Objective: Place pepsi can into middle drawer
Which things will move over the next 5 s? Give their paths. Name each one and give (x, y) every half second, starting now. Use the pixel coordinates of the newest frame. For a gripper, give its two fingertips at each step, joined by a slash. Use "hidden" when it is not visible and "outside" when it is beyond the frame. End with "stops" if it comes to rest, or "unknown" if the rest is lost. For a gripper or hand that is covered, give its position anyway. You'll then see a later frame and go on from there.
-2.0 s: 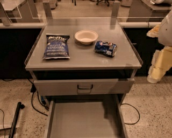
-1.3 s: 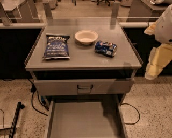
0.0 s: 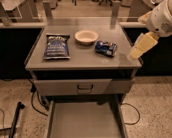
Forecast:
gripper with yellow fingers: (130, 59)/(139, 20) (127, 59)/(135, 21) (118, 60)/(127, 24) (113, 59)/(122, 27) (109, 58)/(118, 29) (105, 58)/(114, 31) (102, 57)/(112, 31) (102, 58)/(110, 36) (102, 55)/(107, 43) stops

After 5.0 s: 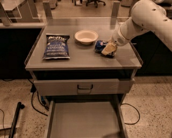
blue pepsi can: (106, 48) (106, 45) (111, 44) (117, 47) (121, 55) (118, 58) (110, 69) (106, 84) (103, 91) (102, 95) (100, 99)
gripper with yellow fingers: (103, 54)/(106, 43) (104, 51)/(108, 41) (109, 51)/(113, 38) (115, 56)/(119, 40) (119, 65)/(122, 48) (116, 68)/(120, 51) (108, 77)/(112, 61) (104, 92)/(107, 77) (102, 99)/(105, 84) (101, 103)/(103, 89) (99, 107)/(102, 93)

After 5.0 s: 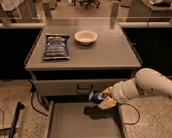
blue pepsi can: (100, 99) (97, 106) (95, 113) (94, 113) (94, 113) (93, 114) (94, 116) (94, 117) (95, 118) (95, 118) (96, 116)
gripper with yellow fingers: (99, 107)/(102, 93) (97, 113)/(99, 100) (94, 120)/(96, 108) (93, 119)/(96, 107) (93, 119)/(96, 107) (92, 120)/(95, 108) (92, 122)/(95, 110) (93, 123)/(96, 112) (93, 124)/(96, 113) (93, 124)/(97, 113) (94, 122)/(98, 111)

